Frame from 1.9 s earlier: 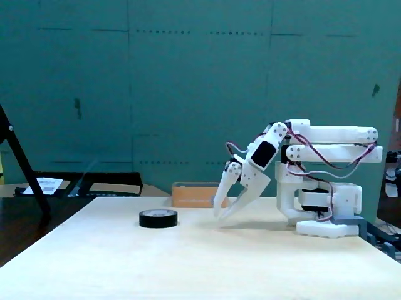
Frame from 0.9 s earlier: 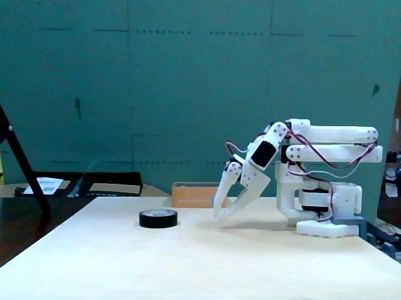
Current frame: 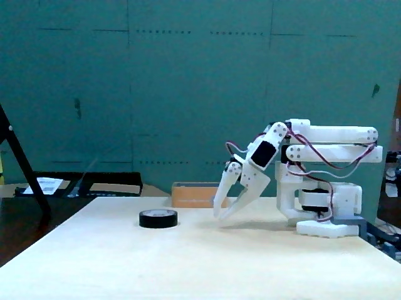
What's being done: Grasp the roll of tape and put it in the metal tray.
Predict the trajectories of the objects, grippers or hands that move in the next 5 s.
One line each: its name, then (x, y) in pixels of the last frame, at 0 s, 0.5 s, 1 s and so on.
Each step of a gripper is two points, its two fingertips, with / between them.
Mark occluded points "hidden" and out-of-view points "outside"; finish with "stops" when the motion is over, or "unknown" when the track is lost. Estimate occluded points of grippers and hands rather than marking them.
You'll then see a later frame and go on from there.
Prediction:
white robot gripper: (216, 217)/(220, 221) (216, 217)/(220, 221) (216, 217)/(220, 221) (215, 217)/(219, 220) (211, 214)/(215, 218) (207, 191)/(211, 195) (202, 138)/(206, 142) (180, 150)/(186, 152) (171, 183)/(177, 184) (167, 195)/(177, 196) (161, 211)/(179, 211)

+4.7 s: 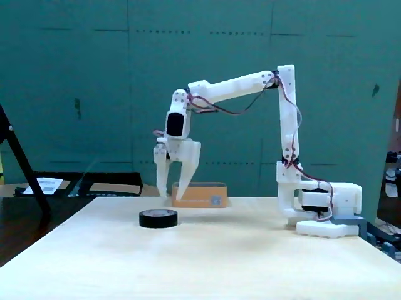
black tape roll: (159, 219) (159, 219) (159, 219) (159, 219) (158, 217) (157, 208) (156, 199) (169, 130) (190, 136) (195, 167) (197, 180)
white robot gripper: (165, 199)/(178, 199) (158, 219)/(180, 218) (160, 223)/(181, 223) (161, 224)/(181, 225) (161, 222)/(181, 223) (163, 212)/(179, 214) (165, 203)/(177, 205) (175, 135)/(184, 142) (196, 141)/(202, 147) (201, 172)/(207, 175) (203, 185)/(209, 187)

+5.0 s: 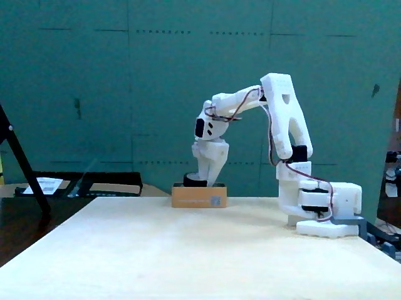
white robot gripper: (203, 185)/(209, 187) (199, 164)/(207, 167) (180, 128)/(188, 134) (162, 52)/(165, 59) (191, 64)/(194, 71) (207, 113)/(212, 119) (218, 164)/(222, 170) (229, 216)/(233, 221) (229, 218)/(232, 223) (227, 220)/(229, 225) (224, 220)/(226, 225)

